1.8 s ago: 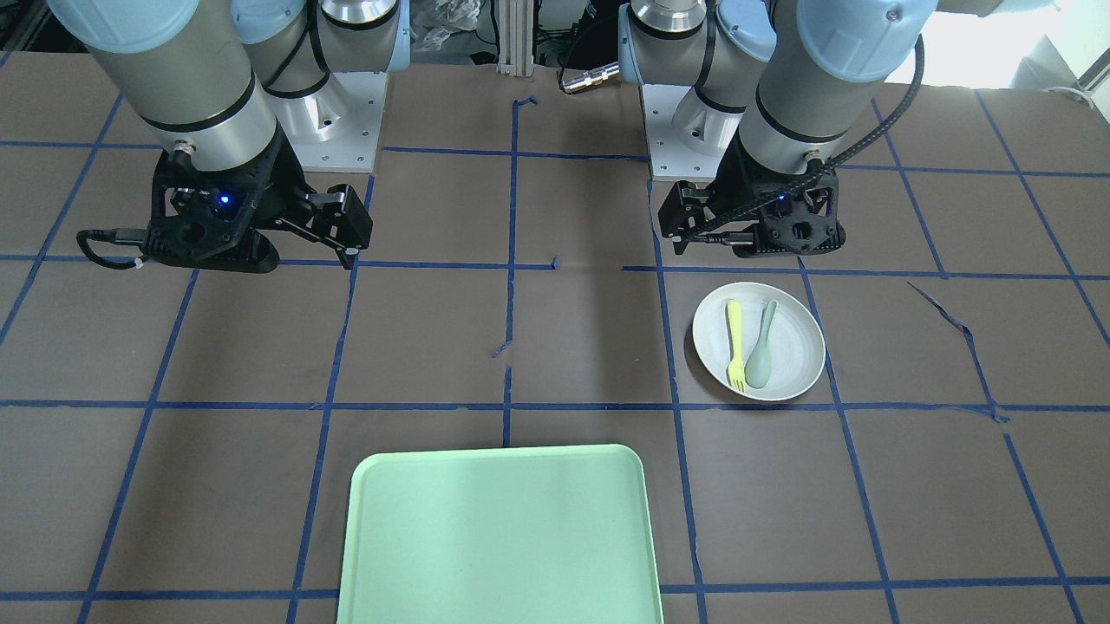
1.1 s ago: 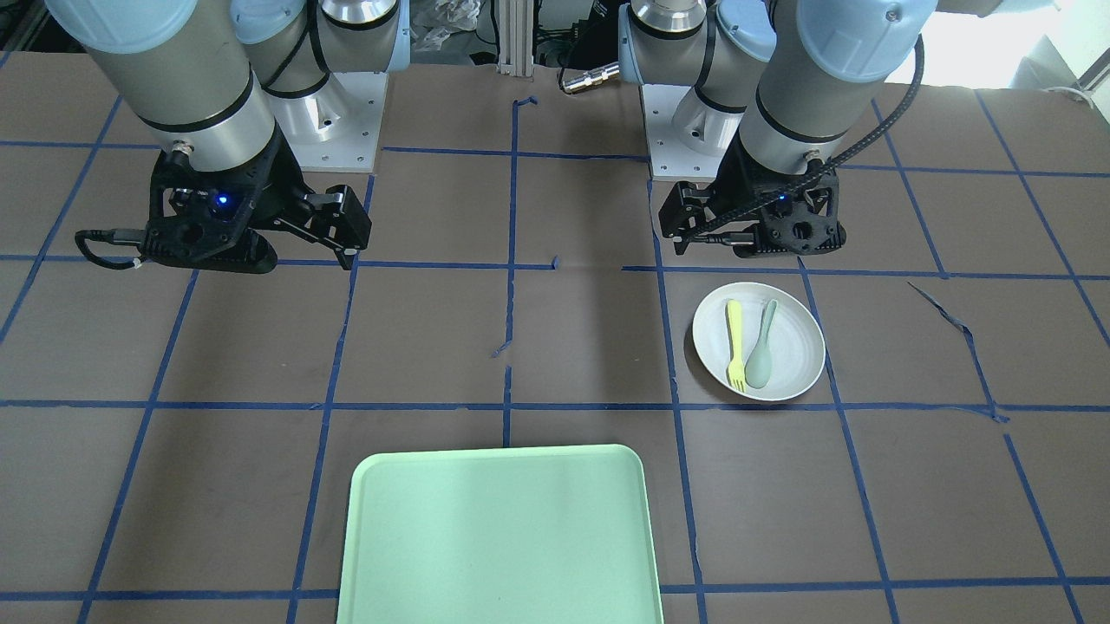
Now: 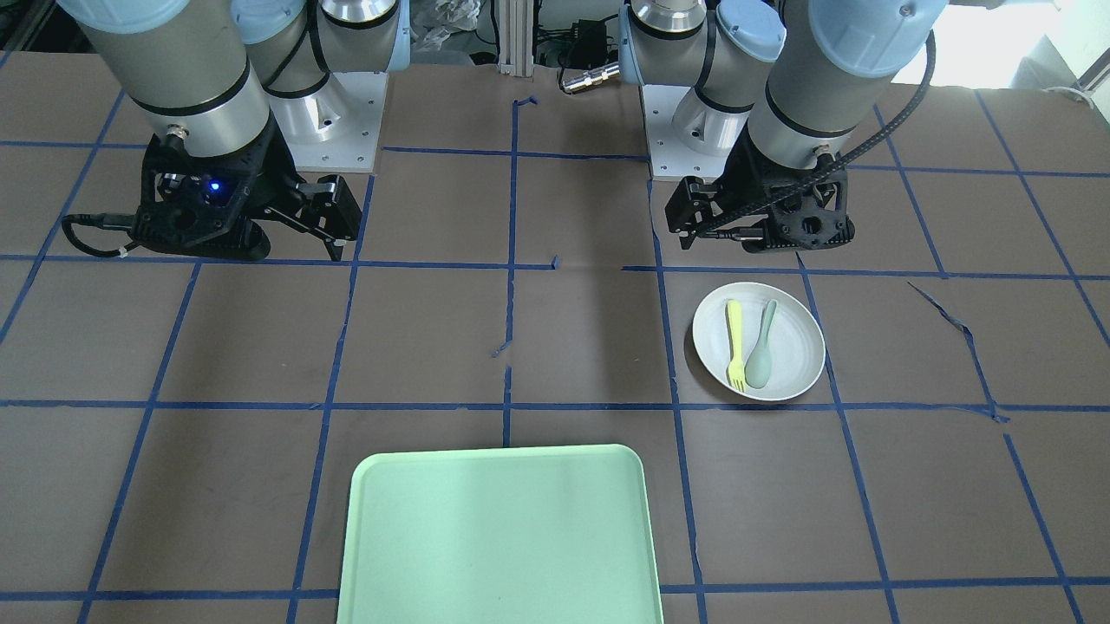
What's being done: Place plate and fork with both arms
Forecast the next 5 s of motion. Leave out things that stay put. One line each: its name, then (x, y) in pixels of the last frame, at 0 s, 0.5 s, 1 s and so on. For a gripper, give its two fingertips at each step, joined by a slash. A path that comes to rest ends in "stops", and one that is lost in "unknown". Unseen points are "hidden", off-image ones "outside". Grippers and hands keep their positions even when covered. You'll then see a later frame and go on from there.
white round plate: (758, 341) (758, 341) (758, 341) (758, 341) (758, 341) (758, 341) (758, 341) (764, 338) (745, 364) (709, 408) (674, 452)
yellow plastic fork: (735, 345) (735, 345) (735, 345) (735, 345) (735, 345) (735, 345) (735, 345) (744, 340) (724, 367) (686, 414) (648, 461)
pale green spoon: (761, 347) (761, 347) (761, 347) (761, 347) (761, 347) (761, 347) (761, 347) (770, 344) (753, 368) (719, 408) (686, 448)
robot's left gripper: (761, 238)/(686, 244) (759, 239)/(684, 245) (779, 252)/(704, 259) (867, 311)/(797, 308) (897, 361)/(836, 344) (863, 375)/(816, 355) (834, 366)/(799, 347) (821, 356)/(816, 353) (825, 354)/(822, 352) (814, 375)/(811, 375) (720, 459)/(717, 459)
robot's right gripper: (338, 253)/(247, 245) (342, 243)/(252, 236) (345, 248)/(255, 241) (343, 256)/(254, 250) (345, 265)/(257, 259) stops

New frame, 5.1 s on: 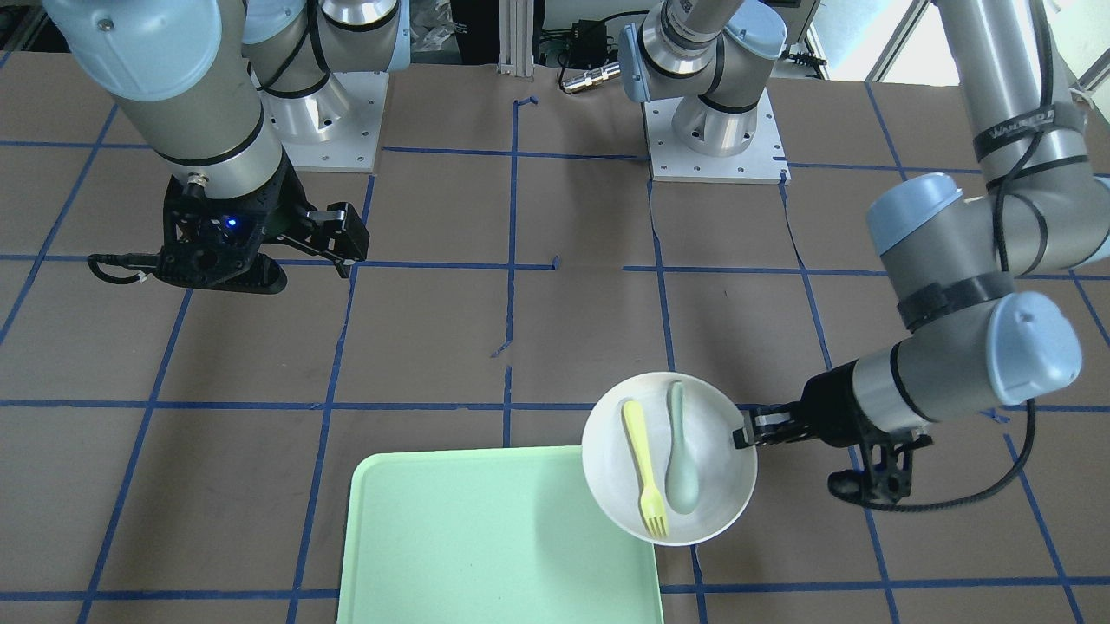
white round plate: (669, 458) (543, 543) (502, 554) (489, 553) stops
yellow plastic fork: (643, 466) (518, 553) (479, 564) (467, 563) stops
pale green spoon: (682, 452) (555, 543) (514, 554) (501, 553) stops
robot's left gripper: (707, 471)/(704, 471) (614, 540)/(611, 540) (577, 548)/(574, 548) (560, 542)/(556, 542) (612, 544)/(566, 543) (783, 457)/(710, 448) (808, 401)/(736, 393) stops
robot's right gripper: (345, 272)/(258, 265) (346, 273)/(259, 266) (345, 273)/(259, 266) (346, 274)/(259, 268) (351, 329)/(264, 322) (394, 444)/(312, 443) (440, 518)/(391, 521) (472, 524)/(432, 530) (482, 534)/(444, 541) (479, 537)/(450, 543) (473, 540)/(456, 543)

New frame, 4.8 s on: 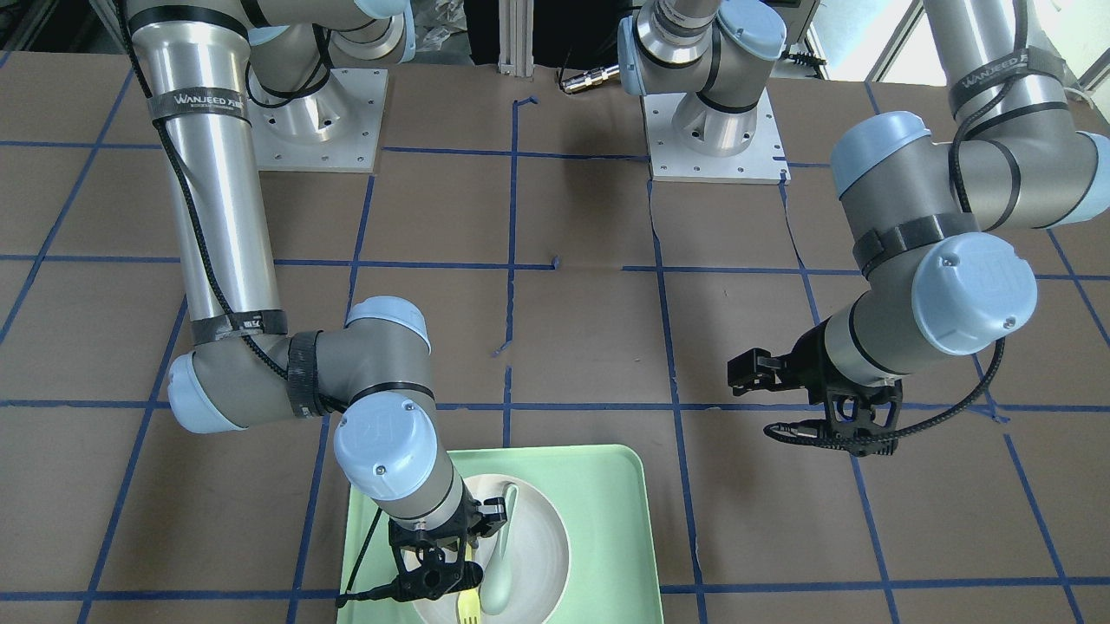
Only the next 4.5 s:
yellow plastic fork: (467, 565) (451, 569) (435, 571) (415, 565) (394, 559) stops
robot's left gripper: (806, 395)/(737, 388) (810, 395)/(740, 387) (810, 396)/(741, 387) (810, 395)/(740, 387) (805, 390)/(735, 382) (809, 381)/(738, 373) (835, 348)/(759, 345) (809, 294)/(733, 302) (750, 273)/(673, 281) (760, 257)/(681, 259)
robot's right gripper: (473, 539)/(457, 543) (473, 540)/(456, 543) (443, 548)/(425, 550) (403, 552)/(385, 553) (399, 530)/(382, 532) (405, 523)/(354, 525) (378, 448)/(298, 450) (354, 292)/(268, 292) (357, 251)/(272, 250) (356, 245)/(271, 244)

